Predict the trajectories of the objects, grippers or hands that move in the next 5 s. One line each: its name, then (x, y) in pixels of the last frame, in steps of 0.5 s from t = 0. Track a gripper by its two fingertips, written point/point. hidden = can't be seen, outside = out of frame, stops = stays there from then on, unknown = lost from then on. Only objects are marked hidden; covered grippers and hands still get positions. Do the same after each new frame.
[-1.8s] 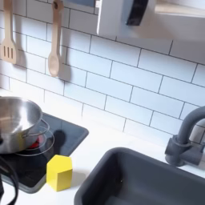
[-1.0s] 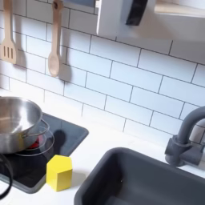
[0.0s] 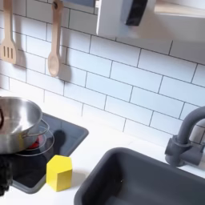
gripper: outside outside outside outside outside outside outside (2, 3)/(2, 3) outside outside outside

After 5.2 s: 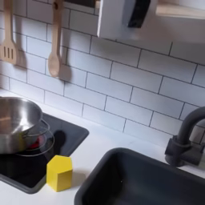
gripper: outside outside outside outside outside (35, 17)/(35, 17) (30, 41)/(30, 41) (31, 77)/(31, 77) (37, 118)/(40, 119) (35, 141)/(57, 150) (43, 152)/(70, 163)

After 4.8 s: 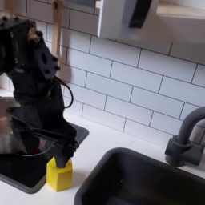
yellow pentagonal block: (59, 173) (59, 173) (59, 173) (59, 173) (59, 173) (60, 163) (55, 128) (36, 111) (20, 101) (11, 109) (9, 120)
gripper: (38, 146)/(66, 157) (50, 159)/(76, 170) (50, 159)/(75, 171) (53, 166)/(76, 178) (56, 168)/(73, 177) (57, 158)/(75, 166) (50, 120)/(70, 126) (28, 98)/(48, 104) (13, 96)/(32, 102) (8, 96)/(28, 103) (5, 99)/(28, 107)

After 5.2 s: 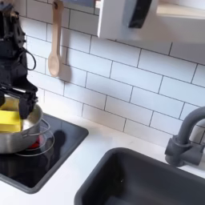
yellow pentagonal block: (8, 122) (9, 122) (12, 124) (14, 126) (25, 128) (38, 132) (46, 139) (48, 141) (45, 140) (38, 135) (31, 131)
stainless steel pot: (7, 125) (8, 125) (10, 127) (13, 128) (22, 133) (33, 140) (43, 149) (44, 151) (42, 150) (34, 145) (26, 140)
gripper: (3, 104)/(26, 112) (1, 111)/(24, 119) (1, 115)/(24, 123) (11, 124)/(33, 132) (23, 132)/(45, 141) (33, 138)/(56, 148) (42, 146)/(65, 156) (42, 147)/(65, 158) (32, 132)/(54, 142) (23, 128)/(44, 138) (7, 121)/(28, 131)

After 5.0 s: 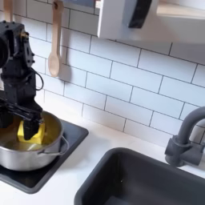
yellow pentagonal block: (31, 131) (19, 125) (6, 119) (2, 117) stops
stainless steel pot: (26, 140) (14, 133) (6, 126) (1, 123) stops
gripper: (7, 121)/(28, 131) outside/(17, 125) outside/(5, 120) outside outside outside outside outside outside outside outside

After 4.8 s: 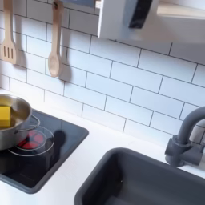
yellow pentagonal block: (1, 116) (1, 116) (1, 116) (1, 116) (1, 116) (1, 116) (1, 116) (1, 116) (1, 116) (4, 116) (8, 115)
stainless steel pot: (0, 122) (0, 122) (0, 122) (0, 122) (0, 122) (0, 122) (0, 122) (0, 122) (0, 122) (4, 121) (8, 120)

